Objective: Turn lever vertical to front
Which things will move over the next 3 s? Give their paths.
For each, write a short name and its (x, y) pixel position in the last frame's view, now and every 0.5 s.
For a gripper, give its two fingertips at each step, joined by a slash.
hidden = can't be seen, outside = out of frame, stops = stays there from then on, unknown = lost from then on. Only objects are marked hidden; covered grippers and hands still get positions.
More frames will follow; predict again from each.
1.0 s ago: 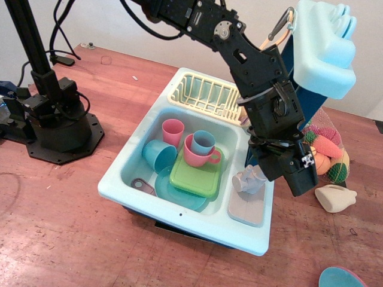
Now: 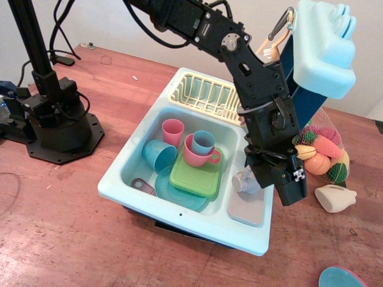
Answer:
gray faucet lever: (245, 174) (241, 172) (233, 170) hidden hidden (232, 169) (232, 169)
black robot gripper: (293, 202)/(266, 185) (273, 202)/(250, 186) (254, 188)/(235, 174) (249, 211)/(228, 189) (227, 219)/(207, 197) (176, 179)/(161, 164) (166, 172)/(151, 158)

